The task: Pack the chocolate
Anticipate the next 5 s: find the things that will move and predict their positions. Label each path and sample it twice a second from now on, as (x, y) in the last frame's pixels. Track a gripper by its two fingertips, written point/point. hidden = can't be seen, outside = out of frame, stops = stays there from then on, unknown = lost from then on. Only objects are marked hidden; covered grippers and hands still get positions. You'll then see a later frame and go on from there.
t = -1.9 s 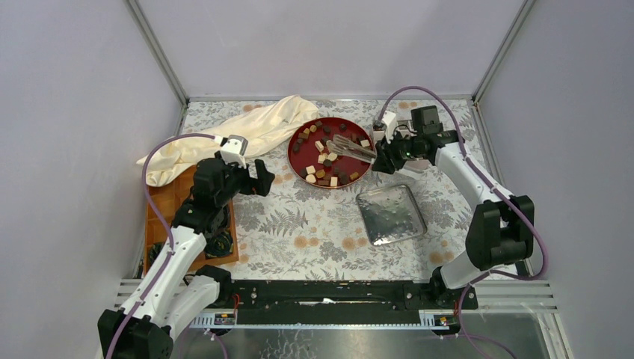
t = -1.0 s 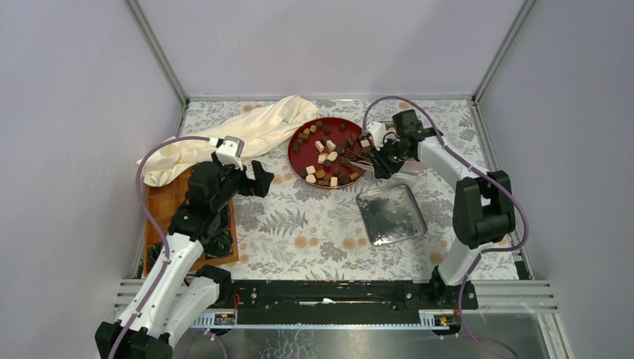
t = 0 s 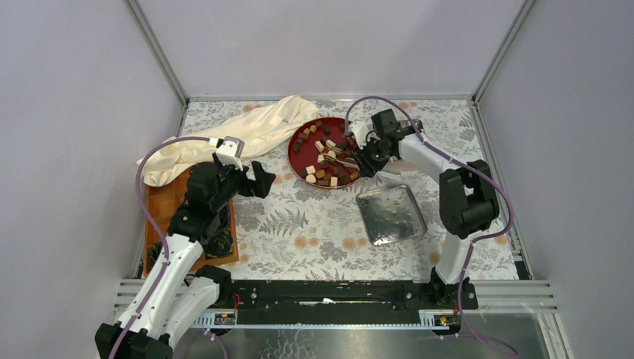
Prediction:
metal tongs: (361, 163) (361, 163) (370, 154) (394, 147) (422, 140) (423, 143) (423, 143) (423, 143) (424, 140) (426, 136) (425, 141)
dark chocolate piece: (333, 155) (332, 153) (340, 140) (368, 129) (401, 119) (404, 122) stops
robot's right gripper: (362, 175)/(368, 167) (364, 174)/(369, 168) (369, 163)/(374, 158) (408, 146)/(415, 143) (420, 148)/(428, 146) (420, 153)/(428, 151) (421, 151)/(428, 149) (420, 152)/(428, 150) (419, 151)/(429, 149) (421, 144)/(431, 142) (423, 148)/(428, 146)

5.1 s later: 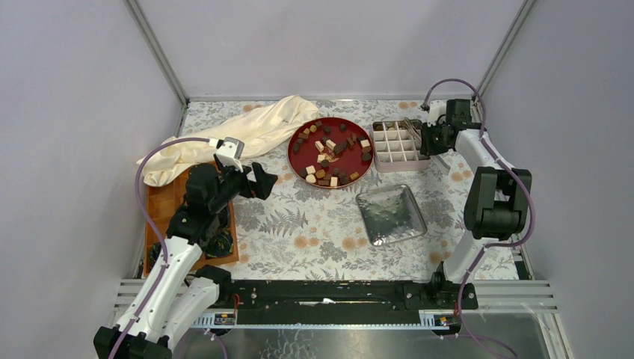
metal tongs: (425, 144) (421, 136) (387, 153) (372, 162) (369, 162) (366, 162) (362, 162) (361, 160) (367, 155) (405, 138) (436, 137)
dark chocolate piece: (339, 149) (339, 149) (339, 149) (339, 149) (339, 149) (338, 149) (337, 149) (335, 148) (338, 141) (378, 118) (414, 114)
robot's right gripper: (422, 152)/(426, 151) (417, 146)/(422, 144) (376, 156)/(379, 154) (373, 169)/(378, 165) (371, 170)/(378, 165) (366, 172)/(373, 166) (362, 171)/(368, 165) (361, 170)/(367, 164) (366, 164)/(372, 159) (408, 143)/(415, 141) (431, 146)/(440, 144)

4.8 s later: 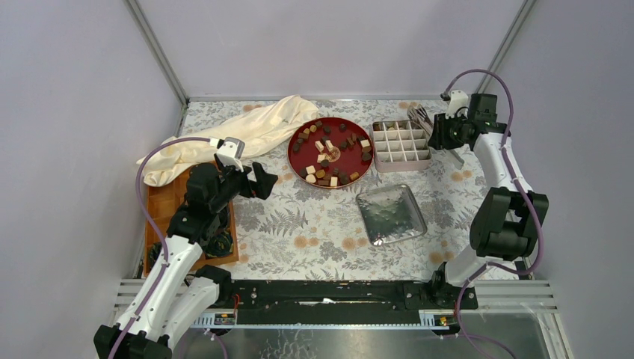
metal tongs: (435, 134) (437, 142) (437, 143) (435, 142) (434, 142) (434, 141) (415, 139) (384, 150) (363, 162) (360, 163) (358, 161)
dark chocolate piece: (413, 111) (417, 121) (417, 123) (416, 124) (415, 125) (415, 125) hidden hidden (415, 125) stops
robot's right gripper: (429, 143)/(438, 141) (431, 150)/(440, 149) (431, 152)/(439, 151) (429, 151)/(437, 150) (428, 151)/(439, 149) (428, 149)/(439, 148) (419, 145)/(428, 143) (376, 159)/(382, 153) (362, 174)/(368, 168) (361, 171)/(368, 165) (357, 168)/(363, 163)

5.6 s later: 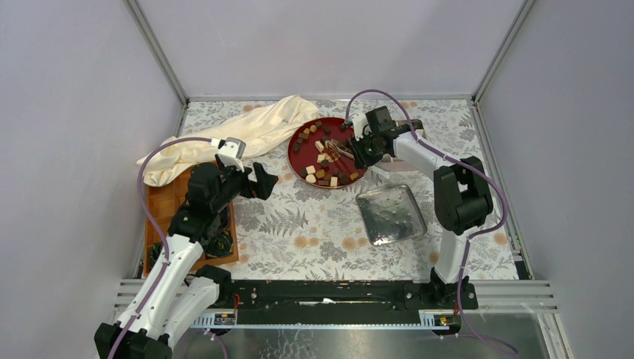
metal tongs: (356, 159) (379, 149) (407, 138) (417, 141) (417, 144) (415, 146) (414, 149) (412, 152) (411, 153) (409, 152) (407, 145)
white chocolate piece: (329, 145) (351, 130) (376, 113) (387, 119) (386, 123) (384, 127) (382, 130) (382, 135) stops
robot's right gripper: (356, 166)/(362, 163) (364, 155)/(369, 152) (401, 145)/(407, 143) (414, 151)/(419, 149) (414, 156)/(420, 154) (413, 158)/(419, 156) (412, 159)/(417, 157) (410, 162)/(416, 159) (409, 162)/(414, 160) (406, 162)/(415, 158) (404, 154)/(412, 151)

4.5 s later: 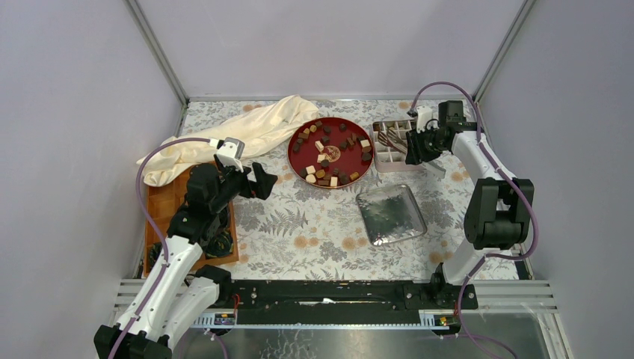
metal tongs: (409, 152) (407, 145) (391, 150) (378, 156) (375, 158) (376, 158) (377, 159) (377, 160) (376, 159) (373, 158) (369, 156)
robot's right gripper: (406, 162)/(415, 158) (404, 154)/(411, 151) (388, 159)/(393, 155) (377, 164)/(382, 160) (376, 166)/(382, 161) (375, 166)/(381, 161) (376, 169)/(383, 164) (377, 168)/(383, 163) (376, 167)/(382, 163) (373, 166)/(380, 162) (367, 163)/(376, 157)

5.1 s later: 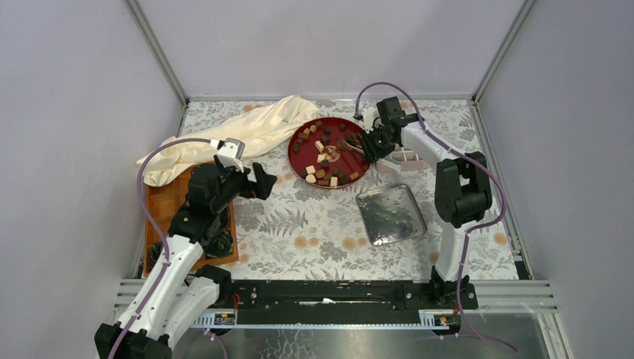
metal tongs: (368, 155) (368, 156) (386, 149) (415, 144) (416, 146) (415, 148) (414, 146) (411, 146) (387, 157) (370, 165) (369, 170)
brown chocolate piece: (343, 144) (343, 144) (359, 134) (389, 124) (391, 127) (390, 132) (391, 134) (391, 136) hidden hidden hidden
robot's right gripper: (367, 162)/(374, 157) (367, 163)/(374, 158) (383, 153)/(390, 150) (411, 152)/(419, 150) (414, 154)/(421, 152) (413, 158)/(422, 155) (412, 158)/(423, 155) (409, 154)/(419, 150) (382, 161)/(388, 155) (370, 179)/(375, 172) (369, 179)/(375, 172)

